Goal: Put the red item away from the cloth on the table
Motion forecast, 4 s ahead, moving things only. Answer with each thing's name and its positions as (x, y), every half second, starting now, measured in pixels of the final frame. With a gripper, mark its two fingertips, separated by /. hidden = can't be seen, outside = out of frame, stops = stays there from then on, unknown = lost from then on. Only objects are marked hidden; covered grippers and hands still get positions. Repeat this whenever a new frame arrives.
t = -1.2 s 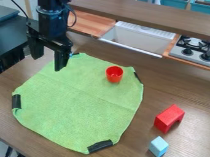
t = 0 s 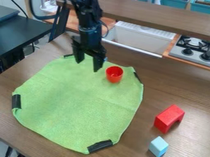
small red cup: (115, 74) (115, 74) (115, 74) (116, 74) (120, 76) (138, 74) (159, 74) (166, 85) (168, 89)
black robot gripper: (79, 63)/(96, 72) (88, 65)/(105, 72) (95, 67)/(112, 74) (104, 71)/(118, 76) (110, 75)/(116, 75) (127, 73)/(132, 74) (147, 72)/(153, 72) (154, 83)/(160, 84) (154, 84)/(164, 89)

